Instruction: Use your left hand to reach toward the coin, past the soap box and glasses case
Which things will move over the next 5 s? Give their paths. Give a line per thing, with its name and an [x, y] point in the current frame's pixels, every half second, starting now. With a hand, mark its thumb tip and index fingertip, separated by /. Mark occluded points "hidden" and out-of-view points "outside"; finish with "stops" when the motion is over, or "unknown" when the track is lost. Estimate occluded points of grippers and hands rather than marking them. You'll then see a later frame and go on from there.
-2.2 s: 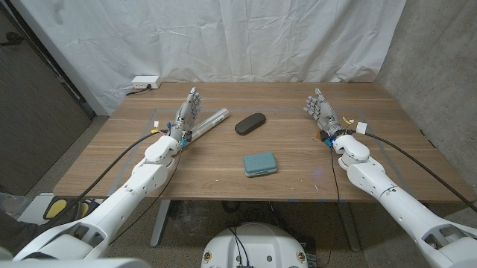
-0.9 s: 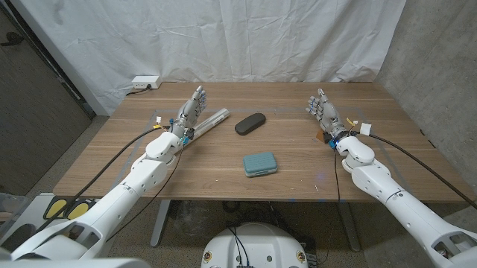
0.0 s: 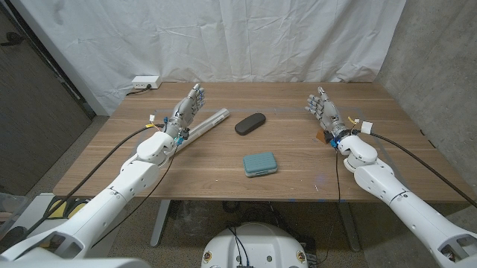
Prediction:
left robot hand: [198, 84]/[203, 89] [194, 83]/[199, 89] [188, 83]/[194, 88] [184, 82]/[189, 87] [181, 81]/[185, 87] [181, 83]/[182, 89] [181, 86]/[178, 92] [177, 88]/[172, 92] [170, 87]/[164, 91] [164, 89]/[157, 91] [161, 88]/[154, 90]
right robot hand: [320, 87]/[311, 96] [323, 88]/[313, 97] [323, 89]/[314, 97] [325, 87]/[315, 96] [328, 85]/[318, 94] [330, 85]/[320, 94] stops

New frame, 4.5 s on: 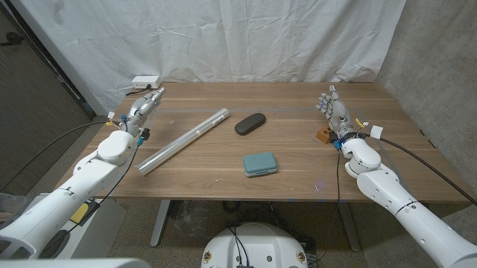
left robot hand: [164, 89]/[157, 91] [161, 88]/[154, 90] [159, 88]/[152, 88] [158, 88]/[150, 88] [158, 90]/[150, 87] [159, 91]/[149, 86] [159, 90]/[149, 86] [163, 91]/[150, 85] [166, 93]/[152, 85] [168, 95]/[153, 87] [170, 98]/[155, 90]
right robot hand: [332, 86]/[323, 95] [332, 85]/[323, 94] [332, 84]/[323, 93] [333, 84]/[324, 93] [333, 83]/[324, 93] [333, 83]/[324, 92] [336, 83]/[326, 92] [338, 83]/[329, 92] [341, 84]/[332, 93] stops

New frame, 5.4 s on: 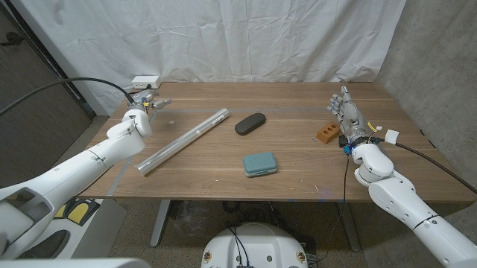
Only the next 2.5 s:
left robot hand: [171, 100]/[157, 94] [172, 104]/[160, 98] [174, 107]/[162, 100] [176, 110]/[165, 103] [178, 112]/[167, 106] [180, 113]/[168, 107]

